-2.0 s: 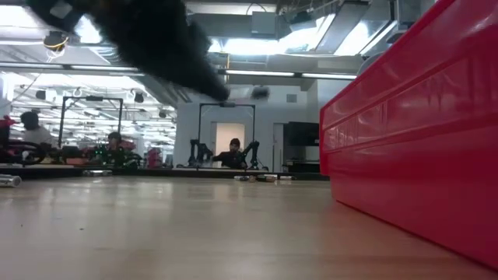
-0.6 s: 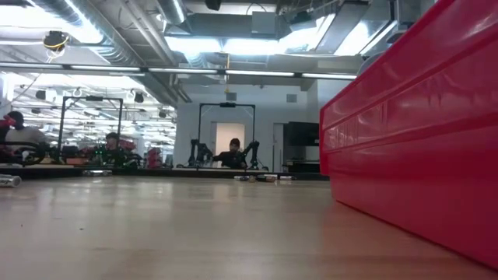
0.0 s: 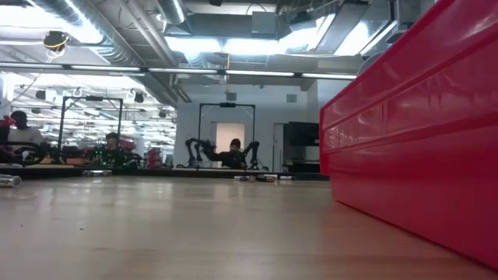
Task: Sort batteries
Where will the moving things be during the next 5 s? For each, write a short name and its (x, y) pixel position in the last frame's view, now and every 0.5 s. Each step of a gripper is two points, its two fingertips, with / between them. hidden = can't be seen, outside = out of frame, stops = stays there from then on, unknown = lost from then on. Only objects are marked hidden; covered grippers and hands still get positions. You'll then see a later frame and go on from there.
robot's left gripper: outside outside outside outside (213, 9)/outside (158, 68)/(159, 53) (158, 66)/(160, 50) (166, 68)/(169, 56) (168, 69)/(172, 58) (166, 71)/(169, 59) (58, 108)/(57, 105)
robot's right gripper: outside outside outside outside outside outside (465, 15)/(460, 20) outside outside (494, 10)/(473, 34) outside/(423, 10)

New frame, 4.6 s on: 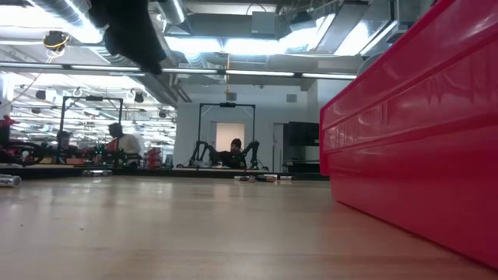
silver battery: (8, 181) (8, 181) (8, 181) (7, 181) (19, 179) (143, 93) hidden hidden hidden hidden hidden
robot's left gripper: (160, 74)/(162, 62) (41, 120)/(39, 119) (10, 157)/outside (1, 184)/outside (5, 185)/outside (159, 110)/(159, 108) outside outside outside outside outside
robot's right gripper: outside/(453, 19) outside/(416, 10) outside/(411, 6) outside/(413, 1) outside outside outside outside outside outside outside

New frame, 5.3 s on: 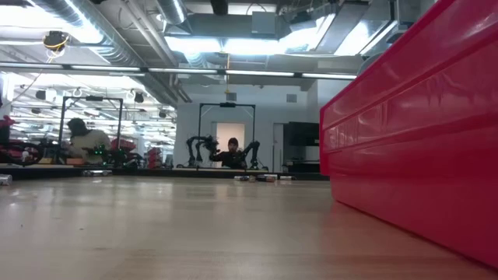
robot's left gripper: outside outside outside outside outside outside (232, 6)/outside stops

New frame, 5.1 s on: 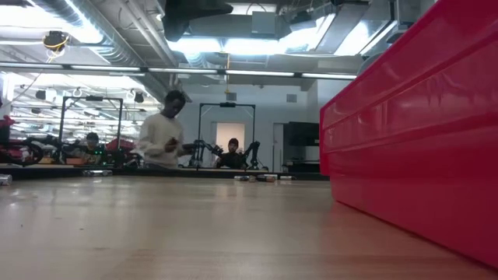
robot's left gripper: (233, 9)/outside (232, 12)/outside (228, 32)/outside (229, 35)/(234, 0) (195, 59)/(196, 22) outside outside outside outside (46, 151)/(46, 151) (205, 42)/(207, 36)
robot's right gripper: outside outside outside outside outside (413, 7)/(406, 23) (411, 10)/(405, 27) (408, 0)/(401, 19) outside/(398, 11) outside/(395, 9) outside

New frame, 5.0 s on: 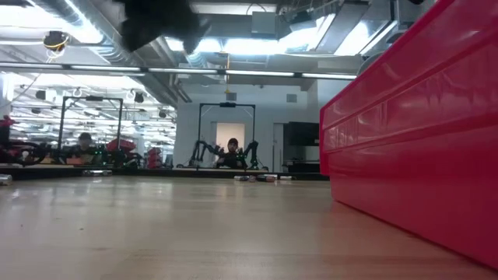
robot's left gripper: (205, 42)/(207, 36) outside outside outside outside outside outside outside outside outside (251, 14)/outside

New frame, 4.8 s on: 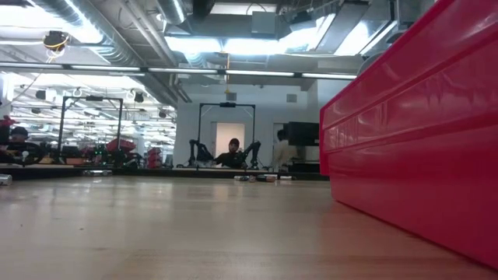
robot's left gripper: outside (242, 18)/outside (216, 53)/(223, 19) (224, 61)/(231, 35) (225, 63)/(233, 36) (209, 63)/(217, 33) (40, 114)/(32, 106) outside outside outside outside
robot's right gripper: outside outside outside outside outside outside (419, 3)/(410, 19) outside outside outside outside

